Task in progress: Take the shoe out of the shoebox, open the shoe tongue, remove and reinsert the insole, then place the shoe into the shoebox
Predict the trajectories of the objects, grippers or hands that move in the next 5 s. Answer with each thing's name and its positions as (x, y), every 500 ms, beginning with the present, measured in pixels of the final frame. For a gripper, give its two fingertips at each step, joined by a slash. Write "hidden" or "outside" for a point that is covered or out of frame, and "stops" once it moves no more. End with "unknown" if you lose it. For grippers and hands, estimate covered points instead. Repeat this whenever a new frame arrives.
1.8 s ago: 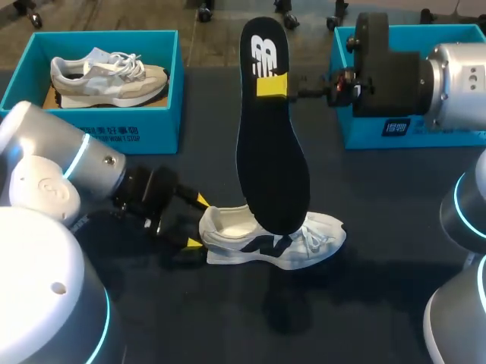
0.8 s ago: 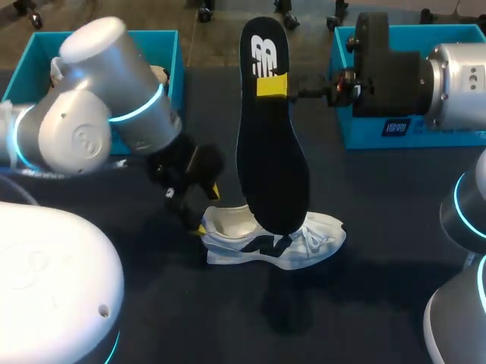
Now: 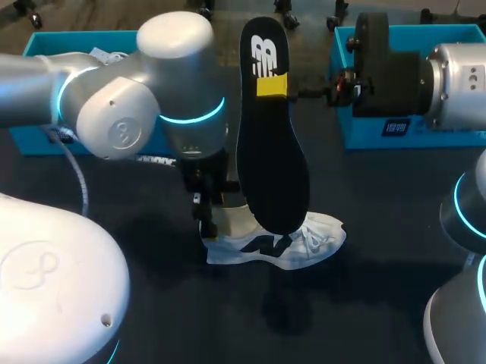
white sneaker: (272, 237) (272, 237) (272, 237) (272, 237) (272, 237) (270, 237) (251, 226) (249, 221) (248, 216) (250, 214) (261, 221)
robot's left gripper: (217, 206)/(213, 239) (226, 192)/(223, 225) (238, 186)/(235, 219) (255, 194)/(254, 225) (261, 208)/(261, 226) (259, 220)/(259, 221) (248, 208)/(247, 209) (247, 192)/(246, 193) (248, 192)/(246, 192) (259, 200)/(257, 199) (270, 210)/(268, 210)

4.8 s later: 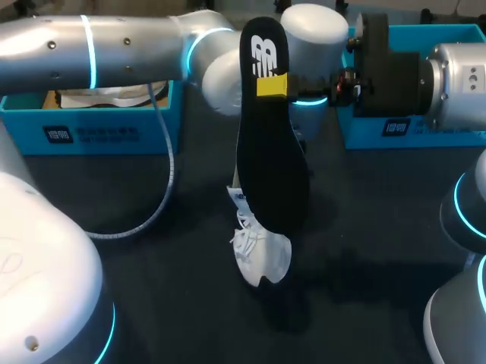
black and blue insole: (270, 132) (272, 129) (292, 114) (307, 120) (322, 126) (327, 128) (321, 129) (314, 124) (300, 116) (288, 112) (280, 111)
robot's left gripper: (268, 205)/(267, 204) (284, 209)/(269, 207) (299, 179)/(259, 180) (291, 146)/(250, 156) (280, 118)/(242, 135) (262, 98)/(233, 120) (240, 98)/(222, 124) (239, 100)/(223, 126) (237, 91)/(230, 123) (256, 91)/(253, 120) (269, 106)/(269, 110)
robot's right gripper: (257, 89)/(257, 89) (258, 86)/(258, 87) (283, 65)/(283, 66) (320, 66)/(320, 67) (323, 84)/(323, 85) (321, 80)/(321, 81) (328, 81)/(327, 82) (316, 83)/(315, 84) (297, 75)/(297, 76) (275, 74)/(275, 75) (263, 74)/(263, 75)

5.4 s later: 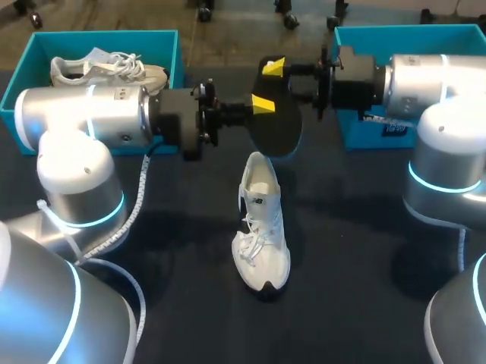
black and blue insole: (274, 110) (260, 112) (252, 115) (252, 112) (255, 106) (257, 100) (262, 97) (268, 104) (272, 118) (273, 132) (272, 142)
robot's left gripper: (274, 109)/(274, 111) (260, 110)/(260, 113) (252, 111)/(252, 113) (252, 111)/(252, 114) (256, 105)/(255, 108) (256, 95)/(256, 99) (262, 96)/(262, 99) (269, 95)/(270, 96) (271, 97)/(271, 96) (270, 109)/(270, 108) (271, 117)/(271, 115)
robot's right gripper: (263, 73)/(264, 89) (286, 73)/(288, 109) (317, 83)/(316, 118) (343, 87)/(337, 123) (344, 88)/(337, 123) (343, 88)/(337, 123) (343, 88)/(337, 123) (343, 88)/(337, 123) (343, 88)/(337, 123) (333, 82)/(337, 116) (317, 76)/(333, 111)

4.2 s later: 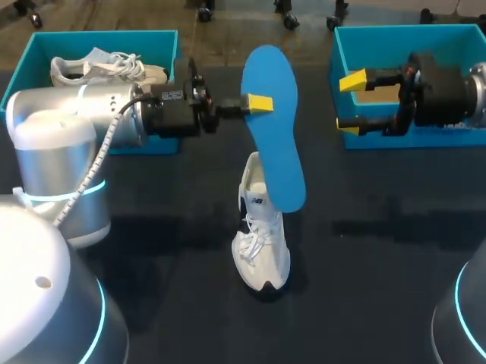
black and blue insole: (273, 126) (272, 137) (272, 143) stops
robot's left gripper: (272, 106)/(272, 104) (271, 113)/(271, 111) (271, 120)/(271, 117) stops
robot's right gripper: (340, 89)/(337, 123) (328, 79)/(336, 114) (309, 72)/(330, 107) (287, 63)/(321, 99) (267, 54)/(312, 86) (270, 54)/(321, 80) (270, 62)/(324, 69) (257, 85)/(311, 80) (245, 101)/(297, 95) (253, 103)/(305, 101) (270, 102)/(321, 106)

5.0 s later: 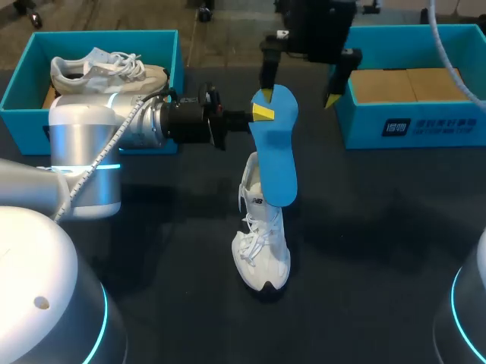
black and blue insole: (275, 143) (275, 143) (275, 143) (275, 143) (275, 143) (275, 143) (275, 143) (263, 132) (258, 114) (255, 96) (253, 82)
robot's left gripper: (274, 118)/(274, 116) (274, 118)/(274, 116) (274, 118)/(274, 116) (274, 118)/(274, 116) (274, 118)/(274, 116) (274, 118)/(273, 116) (274, 118)/(274, 116) (262, 110)/(262, 108) (257, 99)/(257, 98) (254, 93)/(254, 93) (253, 84)/(252, 86)
robot's right gripper: (270, 102)/(321, 106) (288, 97)/(335, 107) (301, 98)/(342, 117) (304, 98)/(339, 121) (312, 102)/(338, 129) (318, 106)/(336, 135) (321, 114)/(331, 143) (325, 115)/(329, 145) stops

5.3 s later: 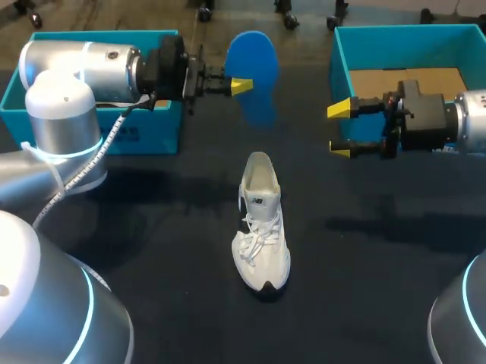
black and blue insole: (253, 76) (253, 83) (252, 91) (252, 98) (254, 103) (258, 108) (267, 111) (274, 111) (281, 112) (284, 109) (286, 101)
robot's left gripper: (252, 79)/(252, 81) (253, 82)/(253, 84) (254, 83)/(254, 86) (252, 101)/(252, 104) (254, 105)/(254, 107) (256, 110)/(256, 112) (267, 115)/(267, 117) (278, 114)/(278, 116) (282, 114)/(282, 116) (273, 103)/(273, 125) (247, 89)/(245, 131)
robot's right gripper: (328, 116)/(330, 146) (327, 116)/(330, 146) (328, 116)/(330, 145) (327, 116)/(329, 146) (324, 115)/(327, 146) (306, 115)/(311, 146) (288, 113)/(293, 141) (281, 123)/(283, 135) (279, 129)/(280, 131) (280, 127)/(280, 129) (282, 121)/(282, 122)

